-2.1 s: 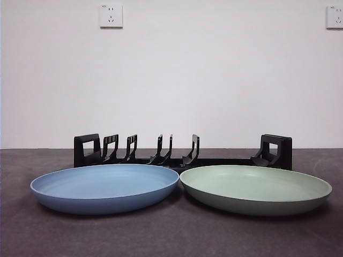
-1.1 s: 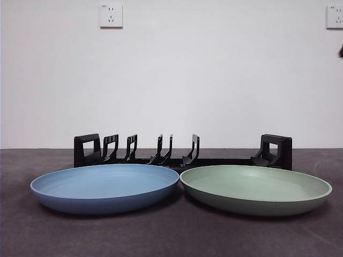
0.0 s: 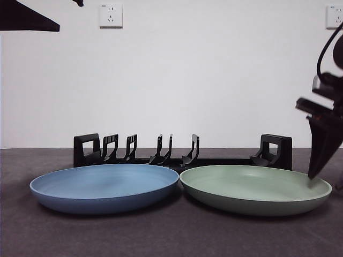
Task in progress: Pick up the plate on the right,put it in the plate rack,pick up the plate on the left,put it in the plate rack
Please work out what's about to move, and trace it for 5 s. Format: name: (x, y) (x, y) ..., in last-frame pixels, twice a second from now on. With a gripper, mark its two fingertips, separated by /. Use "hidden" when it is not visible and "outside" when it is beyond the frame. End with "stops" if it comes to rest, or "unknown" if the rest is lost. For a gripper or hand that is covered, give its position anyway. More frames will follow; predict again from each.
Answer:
green plate: (255, 190) (255, 190) (260, 163) (252, 127) (235, 95) (225, 80) (218, 81) (196, 74) (158, 55) (131, 56) (122, 90)
left gripper: (58, 28)/(81, 5) (67, 35)/(90, 24) (101, 35)/(120, 30) (142, 51)/(157, 48) (182, 80)/(193, 74) (184, 90)/(193, 84) (186, 95)/(195, 88) (188, 80)/(196, 74) (167, 40)/(172, 35) (134, 26)/(137, 22) (123, 57)/(126, 55)
right gripper: (311, 178)/(337, 188) (312, 192)/(327, 190) (317, 162)/(328, 161) (310, 125)/(321, 125) (295, 94)/(308, 95) (288, 82)/(300, 86) (282, 77)/(297, 81) (277, 63)/(284, 79) outside outside outside

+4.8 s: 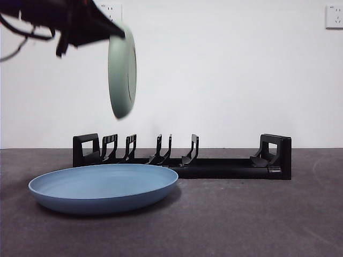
green plate: (122, 70) (122, 113) (122, 118) (123, 119) stops
blue plate: (105, 189) (105, 189) (105, 189) (105, 189) (105, 189) (105, 189) (105, 188) (125, 157) (178, 104) (202, 76) (210, 68)
left gripper: (122, 36)/(125, 34) (125, 81)/(128, 79) (124, 92)/(133, 86) (124, 78)/(139, 64) outside outside outside (100, 19)/(110, 12) (145, 87)/(158, 70) (178, 94)/(188, 85) (201, 78)/(210, 72)
right gripper: outside outside outside (295, 0)/(308, 17) (230, 49)/(258, 74) (175, 138)/(205, 156) (166, 182)/(182, 189) (190, 152)/(199, 153) (242, 94)/(253, 95) (267, 58)/(280, 61) (262, 11)/(291, 30)

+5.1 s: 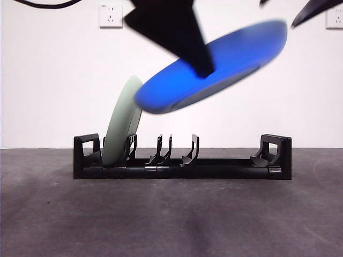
blue plate: (211, 67) (194, 21) (184, 48) (189, 83) (184, 118) (187, 122) (190, 123) stops
left gripper: (204, 76)/(213, 70) outside (191, 14)/(193, 13) (197, 52)/(199, 50) (196, 88)/(199, 86) (200, 96)/(203, 93) (202, 56)/(217, 47) outside outside outside outside

